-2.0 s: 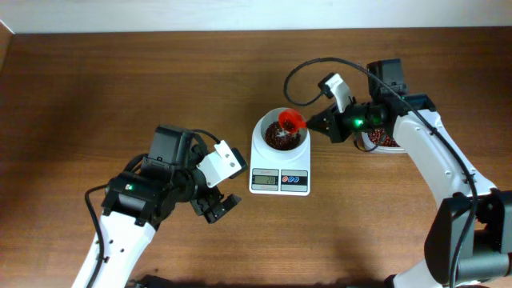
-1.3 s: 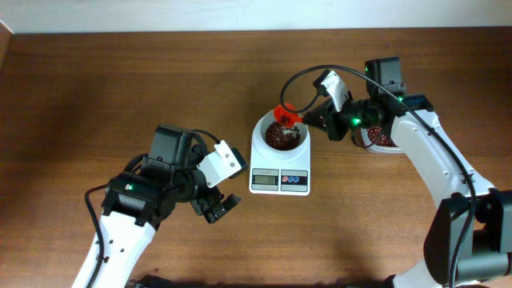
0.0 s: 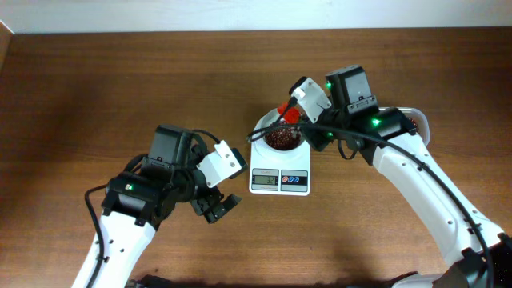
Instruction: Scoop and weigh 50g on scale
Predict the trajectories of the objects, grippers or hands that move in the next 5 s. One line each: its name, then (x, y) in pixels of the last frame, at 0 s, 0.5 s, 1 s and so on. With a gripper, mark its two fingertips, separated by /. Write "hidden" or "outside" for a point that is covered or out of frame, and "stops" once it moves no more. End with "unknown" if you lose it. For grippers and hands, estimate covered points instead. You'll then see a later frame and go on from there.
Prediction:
red measuring scoop: (297, 117) (400, 114) (405, 129) (403, 129) (405, 132) (404, 126) (364, 116) (313, 117) (305, 122) stops
robot's right gripper: (300, 121)/(300, 121) (405, 124)/(405, 123) (412, 134)/(412, 134) (412, 131)/(412, 131) (391, 136)/(391, 136) (416, 134)/(416, 134) (367, 117)/(367, 117) (313, 122)/(313, 122) (310, 122)/(310, 122) (302, 122)/(303, 122) (306, 121)/(306, 120)

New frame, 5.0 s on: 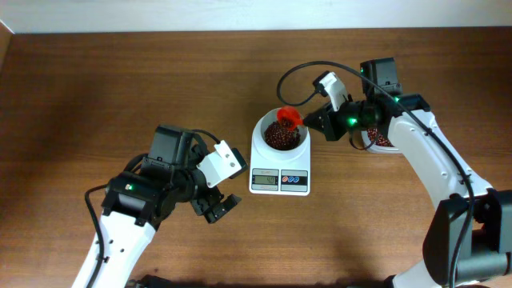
red measuring scoop: (302, 121) (301, 125) (300, 127) (298, 117) (401, 124) (397, 135) (402, 126) (331, 123) (304, 123) (300, 122) (297, 121)
robot's right gripper: (305, 121)/(305, 121) (306, 123)/(306, 123) (302, 129)/(302, 129) (300, 120)/(301, 120) (414, 125)/(414, 125) (399, 137)/(399, 137) (413, 126)/(413, 127) (333, 123)/(333, 123) (309, 121)/(310, 121) (304, 122)/(304, 122) (301, 120)/(301, 120)

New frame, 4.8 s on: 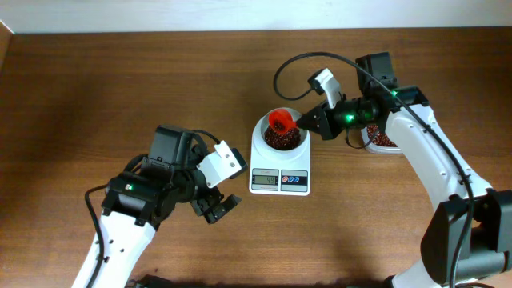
red measuring scoop: (294, 123) (303, 118) (302, 118) (303, 121) (304, 122) (302, 123) (301, 124) (303, 121) (381, 118) (407, 127) (382, 161)
robot's right gripper: (298, 123)/(298, 122) (305, 117)/(305, 117) (304, 118)/(304, 118) (306, 120)/(306, 120) (306, 122)/(306, 122) (301, 122)/(301, 122) (302, 122)/(302, 122) (304, 122)/(304, 122) (367, 111)/(367, 111) (409, 117)/(409, 117) (372, 179)/(372, 179)

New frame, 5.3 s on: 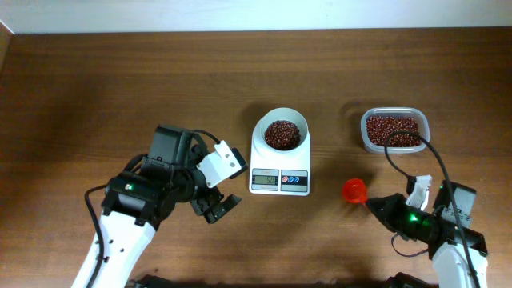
red measuring scoop: (366, 200) (366, 207) (366, 211) stops
robot's left gripper: (215, 163)/(237, 199) (215, 163)/(237, 199) (215, 163)/(237, 199) (215, 163)/(237, 199) (214, 163)/(237, 199) (214, 163)/(237, 199) (214, 163)/(237, 199) (141, 171)/(187, 175) (140, 176)/(183, 177) stops
robot's right gripper: (368, 203)/(368, 203) (375, 193)/(396, 216) (364, 179)/(387, 184) (368, 174)/(408, 170) (371, 172)/(411, 174) stops

